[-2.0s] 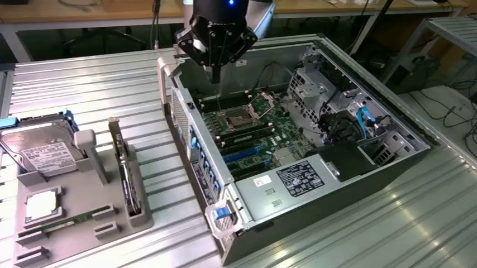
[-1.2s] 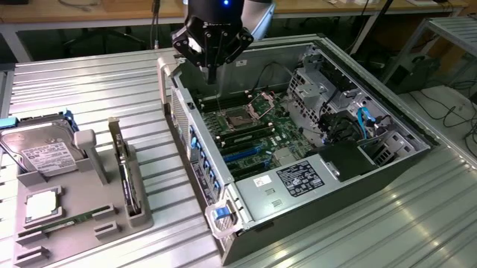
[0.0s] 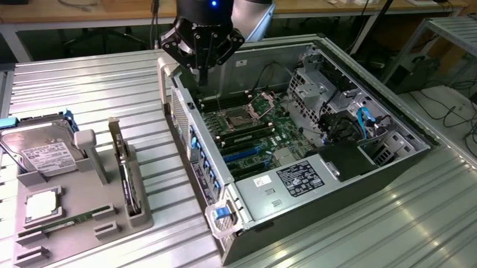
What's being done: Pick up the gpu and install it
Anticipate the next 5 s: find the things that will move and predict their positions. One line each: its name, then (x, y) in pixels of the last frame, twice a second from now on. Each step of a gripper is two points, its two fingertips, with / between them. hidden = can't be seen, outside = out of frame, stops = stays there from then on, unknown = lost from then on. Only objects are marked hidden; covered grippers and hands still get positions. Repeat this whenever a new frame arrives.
gripper: (202, 82)/(202, 83) (200, 83)/(200, 83) (198, 84)/(198, 84) (196, 84)/(195, 84) (194, 85)/(193, 85) (192, 86)/(192, 86) (190, 86)/(190, 86) (186, 87)/(186, 87) (183, 88)/(183, 88) (181, 89)/(181, 89) (179, 89)/(179, 89)

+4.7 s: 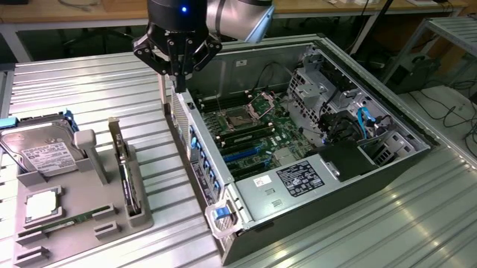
gripper: (180, 89)/(180, 89) (178, 90)/(178, 90) (176, 90)/(176, 90) (174, 91)/(174, 91) (172, 92)/(171, 92) (167, 94)/(167, 94) (164, 97)/(164, 97) (161, 100)/(161, 100) (157, 103)/(157, 103) (153, 106)/(152, 106) (148, 108)/(148, 108)

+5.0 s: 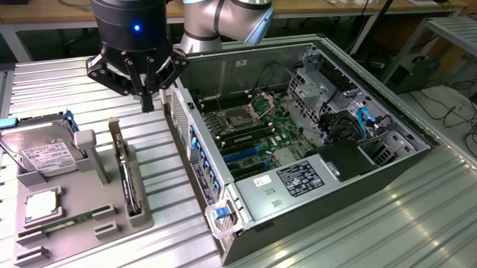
gripper: (148, 108)/(148, 108) (143, 111)/(142, 111) (138, 113)/(138, 113) (132, 116)/(132, 116) (128, 118)/(127, 118) (124, 120)/(123, 120) (118, 122)/(117, 122) (113, 124)/(113, 124) (107, 127)/(107, 127) (101, 129)/(100, 129) (97, 131)/(96, 131)

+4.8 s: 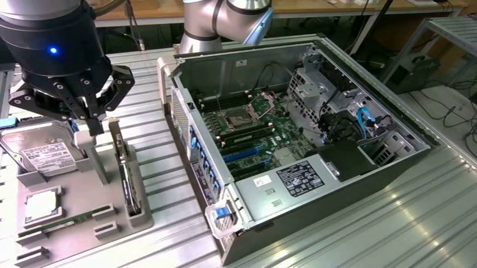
gripper: (98, 130)/(97, 131) (97, 131)/(96, 131) (97, 131)/(96, 131) (97, 131)/(96, 131) (105, 129)/(88, 133) (116, 125)/(80, 134) (124, 125)/(78, 135) (126, 129)/(80, 138) stops

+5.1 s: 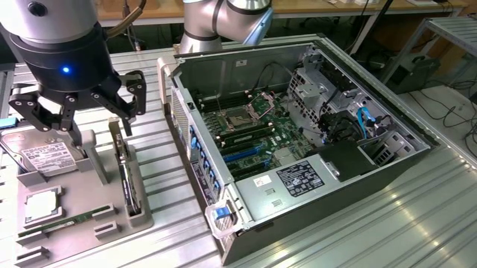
gripper: (127, 132)/(82, 141) (127, 134)/(83, 143) (128, 136)/(84, 145) (128, 138)/(85, 147) (129, 140)/(86, 149) (130, 142)/(88, 151) (131, 144)/(89, 153) (132, 146)/(90, 155) (132, 149)/(91, 158) (133, 152)/(93, 161) (135, 154)/(95, 163)

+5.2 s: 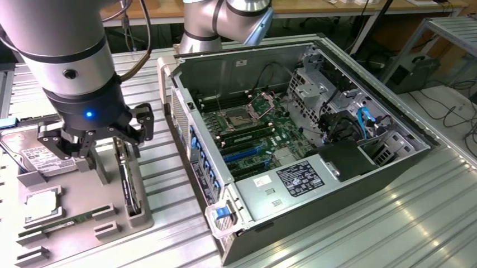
gripper: (136, 154)/(96, 164) (136, 155)/(97, 165) (136, 156)/(97, 166) (137, 158)/(98, 168) (137, 159)/(99, 169) (138, 161)/(100, 171) (138, 163)/(101, 173) (139, 164)/(102, 174) (139, 166)/(102, 176) stops

